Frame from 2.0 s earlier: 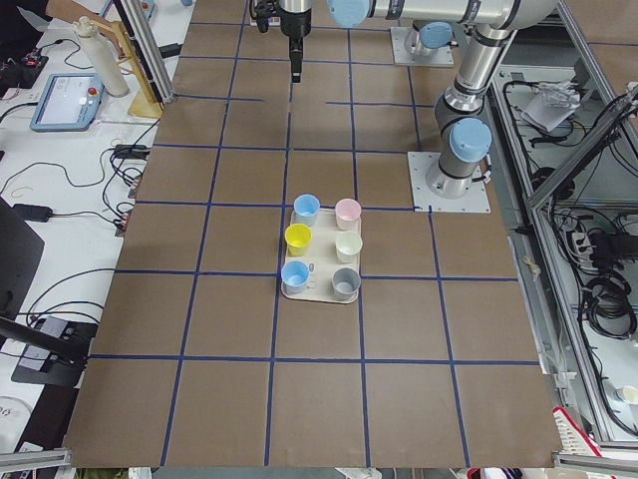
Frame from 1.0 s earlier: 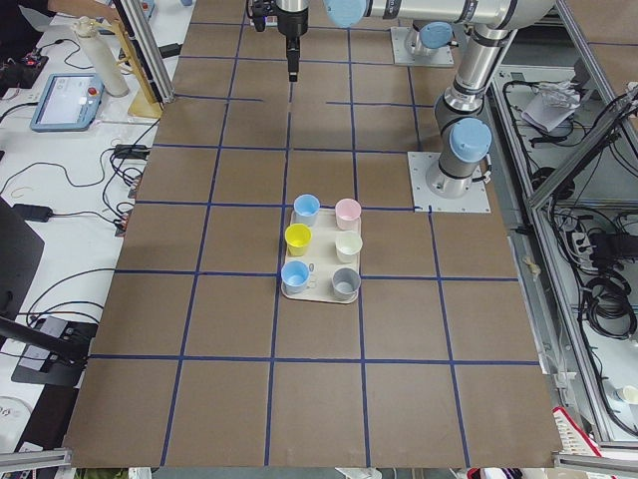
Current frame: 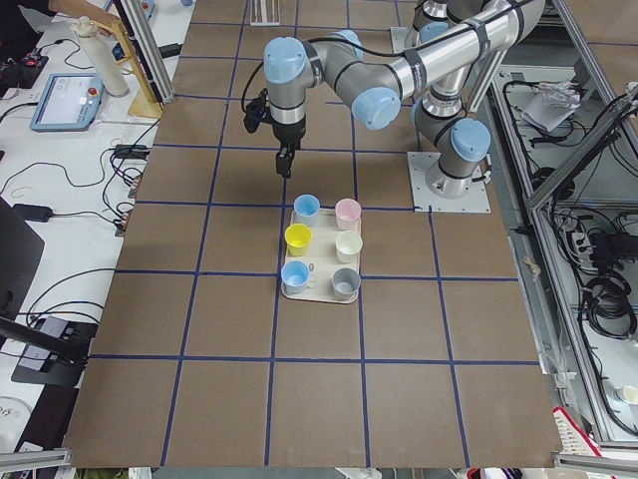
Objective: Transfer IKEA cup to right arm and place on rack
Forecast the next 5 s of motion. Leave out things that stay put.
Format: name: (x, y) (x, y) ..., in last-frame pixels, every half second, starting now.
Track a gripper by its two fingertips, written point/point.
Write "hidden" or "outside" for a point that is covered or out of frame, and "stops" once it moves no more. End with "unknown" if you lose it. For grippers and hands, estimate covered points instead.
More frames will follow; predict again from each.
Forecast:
light blue cup: (295, 276) (295, 276) (295, 276) (295, 276) (295, 276) (296, 277) (298, 277) (294, 245) (289, 195) (283, 145) (284, 112)
robot's left gripper: (288, 175)/(297, 149) (283, 241)/(296, 214) (279, 279)/(294, 253) (284, 293)/(298, 266) (283, 298)/(297, 271) (285, 298)/(297, 276) (292, 289)/(294, 285) (293, 281)/(293, 281) (281, 233)/(281, 232) (277, 144)/(278, 143) (277, 101)/(277, 101)

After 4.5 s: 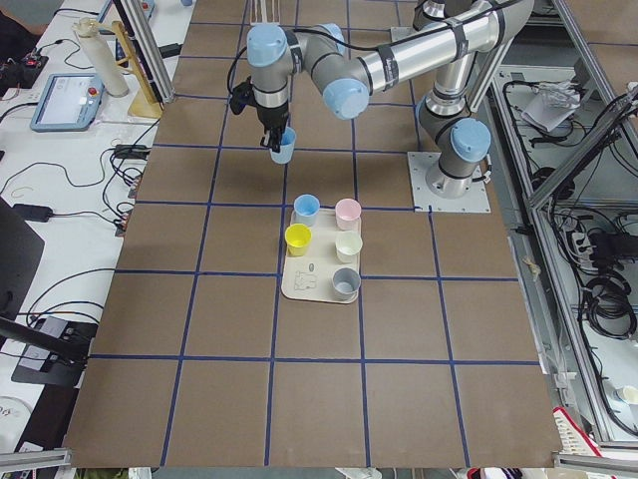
light blue cup: (283, 146) (284, 113) (284, 81) (285, 52) hidden hidden hidden hidden hidden hidden hidden
robot's left gripper: (277, 146)/(278, 145) (277, 102)/(277, 101) (277, 92)/(277, 92) (287, 56)/(287, 55) (298, 19)/(297, 19) outside outside stops

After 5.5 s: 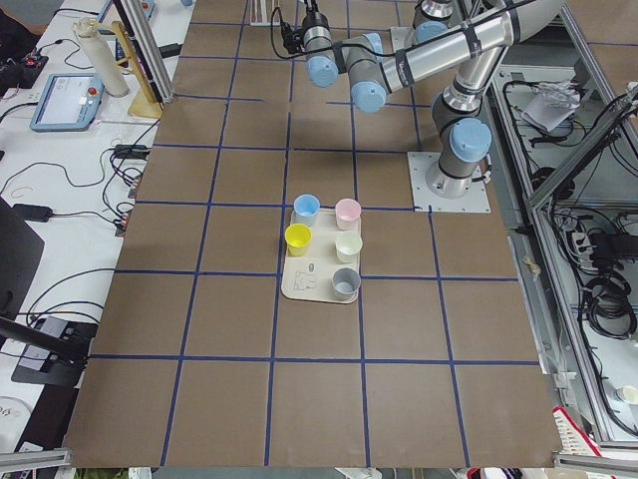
robot's left gripper: outside outside outside outside outside (313, 9)/outside (310, 15)/outside (303, 43)/(294, 15) (297, 85)/(289, 57) (296, 83)/(291, 59) (306, 81)/(304, 62)

